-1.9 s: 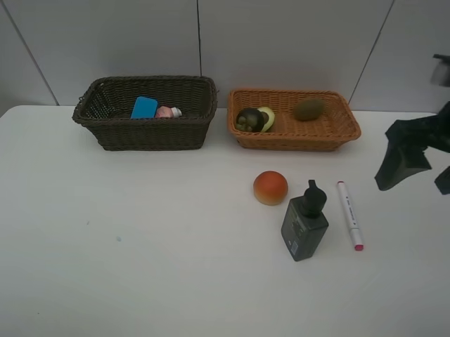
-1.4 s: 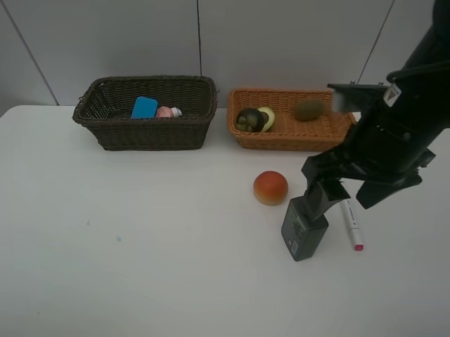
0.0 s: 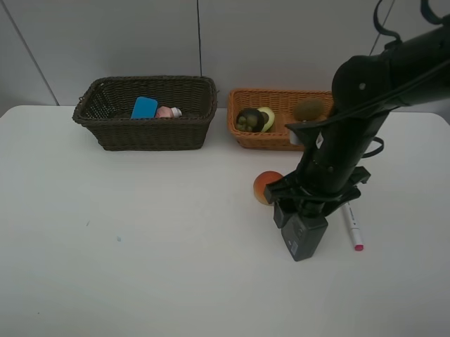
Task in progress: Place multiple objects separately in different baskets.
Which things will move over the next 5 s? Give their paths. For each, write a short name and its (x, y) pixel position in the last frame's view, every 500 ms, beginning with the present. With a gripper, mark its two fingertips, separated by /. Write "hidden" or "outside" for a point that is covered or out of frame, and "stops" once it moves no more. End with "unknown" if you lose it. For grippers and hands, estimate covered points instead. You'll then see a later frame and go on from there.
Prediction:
dark pump bottle: (305, 223) (311, 222) (299, 170) (221, 71) (201, 87) (181, 111) (176, 118) stops
round orange-brown bun: (271, 187) (271, 187) (271, 187) (271, 187) (271, 187) (271, 187) (271, 187) (271, 187) (272, 187) (280, 185) (278, 187)
black robot gripper: (280, 227)/(320, 218) (292, 223)/(325, 214) (284, 167)/(313, 159) (209, 69)/(234, 63) (192, 83)/(216, 79) (186, 85)/(222, 80) (207, 94)/(249, 88) (249, 180)/(288, 162) (253, 196)/(288, 178) (257, 205)/(294, 184) (263, 205)/(293, 185)

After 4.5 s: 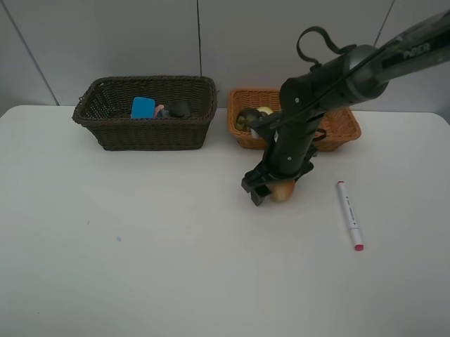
round orange-brown bun: (280, 185) (278, 187) (289, 169) (318, 122) (327, 112) (328, 118) stops
black robot gripper: (257, 205)/(295, 184) (263, 205)/(293, 185) (277, 184)/(304, 168) (303, 132)/(333, 123) (311, 116)/(342, 112) (310, 119)/(345, 117) (323, 133)/(362, 133) (331, 169)/(373, 169) (325, 204)/(367, 204) (326, 213)/(364, 213) (340, 219)/(356, 217)

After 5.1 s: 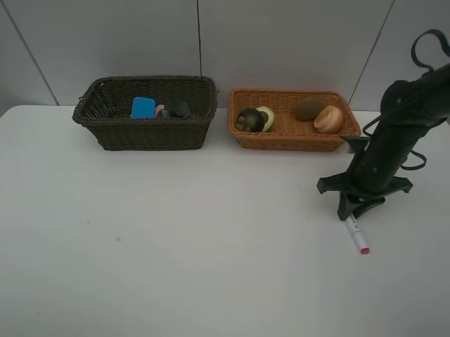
white marker with pink ends: (350, 220) (328, 142) (226, 55) (176, 49) (182, 65) (188, 81) (191, 91) stops
black robot gripper: (342, 220)/(355, 218) (321, 142)/(334, 141) (219, 53)/(231, 51) (172, 54)/(183, 56) (205, 66)/(227, 65) (239, 78)/(271, 74) (282, 93)/(321, 90) (368, 124)/(401, 123) (433, 158)/(449, 159) outside outside

